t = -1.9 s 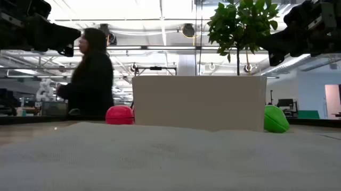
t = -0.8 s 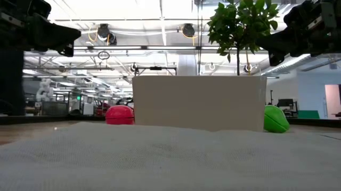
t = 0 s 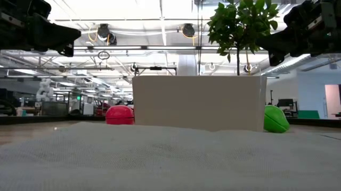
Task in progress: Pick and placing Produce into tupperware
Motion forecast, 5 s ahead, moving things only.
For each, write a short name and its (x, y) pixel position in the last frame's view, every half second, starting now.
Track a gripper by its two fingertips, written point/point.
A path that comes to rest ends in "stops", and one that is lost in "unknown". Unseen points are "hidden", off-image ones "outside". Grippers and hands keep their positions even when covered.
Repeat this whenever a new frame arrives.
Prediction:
robot's left gripper: (80, 34)/(78, 33) (80, 34)/(78, 33) (80, 34)/(78, 33) (80, 26)/(78, 25) (80, 17)/(78, 15) (91, 20)/(91, 19) (104, 0)/outside (109, 6)/(109, 5) stops
robot's right gripper: (254, 43)/(254, 43) (254, 43)/(254, 43) (254, 43)/(254, 43) (254, 43)/(254, 43) (254, 40)/(254, 40) (251, 21)/(251, 21) (242, 33)/(242, 33) (243, 37)/(243, 37) (239, 46)/(239, 46) (240, 39)/(240, 39) (237, 53)/(235, 55)

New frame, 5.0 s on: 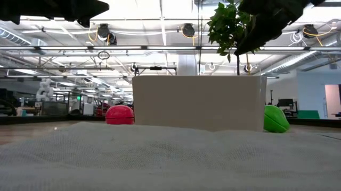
green toy pear: (274, 119) (274, 119) (274, 119) (274, 119) (274, 119) (274, 119) (274, 119) (275, 119) (277, 119) (274, 114) (265, 92)
robot's left gripper: (109, 6)/(108, 6) (109, 6)/(108, 6) (109, 7)/(108, 6) (109, 7)/(108, 6) (109, 13)/(108, 12) stops
robot's right gripper: (237, 53)/(235, 55) (256, 67)/(244, 67) (258, 67)/(252, 74) (265, 83)/(274, 95) (254, 86)/(271, 100) (255, 94)/(274, 107) (257, 106)/(278, 117) (259, 122)/(280, 129) (264, 126)/(279, 131) (263, 124)/(274, 128) (255, 95)/(263, 104)

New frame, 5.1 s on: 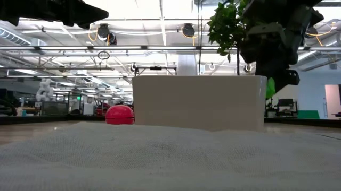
green toy pear: (263, 87) (248, 59) (236, 41) (231, 40) (225, 38) (214, 34) (203, 20) (196, 32) (204, 45) (208, 74) (197, 75)
robot's right gripper: (253, 90)/(260, 99) (242, 69)/(242, 79) (229, 43)/(226, 50) (222, 46)/(219, 51) (218, 41)/(215, 46) (207, 35)/(204, 41) (196, 21)/(193, 28) (193, 37)/(190, 43) (205, 54)/(198, 60) (213, 85)/(201, 87) (201, 85)/(189, 88)

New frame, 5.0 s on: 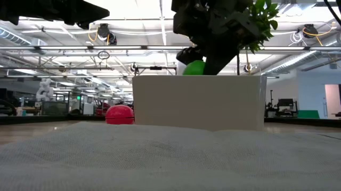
robot's right gripper: (201, 85)/(189, 88) (205, 99)/(192, 101) (216, 110)/(201, 111) (211, 109)/(195, 110) (212, 106)/(197, 109) (208, 117)/(197, 118) (211, 123)/(199, 123) (211, 122)/(198, 123) (210, 121)/(197, 123) (210, 114)/(199, 117) (205, 103)/(195, 102)

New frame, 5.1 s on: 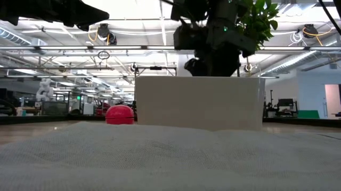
robot's left gripper: (109, 16)/(108, 15) (109, 18)/(108, 18) (109, 19)/(108, 18) (109, 19)/(108, 19) (109, 19)/(108, 18) (109, 19)/(108, 18) (109, 19)/(108, 18) (108, 21)/(107, 21) (109, 22)/(108, 21) stops
robot's right gripper: (205, 99)/(196, 100) (197, 86)/(197, 86) (210, 96)/(210, 96) (219, 94)/(219, 94) (224, 97)/(224, 97) (225, 97)/(225, 97) (212, 77)/(212, 77) (213, 42)/(213, 42) (227, 34)/(227, 34) (235, 37)/(235, 37) (246, 24)/(246, 24)

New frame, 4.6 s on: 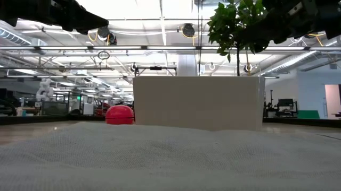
robot's left gripper: (109, 23)/(108, 22) (108, 24)/(107, 23) (108, 24)/(107, 24) (108, 27)/(107, 26) (111, 18)/(111, 17) (123, 11)/(123, 10) (124, 22)/(124, 21) (118, 43)/(118, 42) (116, 59)/(116, 59) (117, 59)/(115, 54) (121, 59)/(117, 48)
robot's right gripper: (236, 35)/(236, 35) (245, 28)/(245, 28) (251, 25)/(251, 25) (254, 22)/(254, 22) (254, 22)/(254, 22) (254, 22)/(254, 22) (254, 25)/(254, 25) (254, 28)/(254, 28) (254, 28)/(254, 28) (254, 29)/(254, 29) (254, 33)/(254, 33)

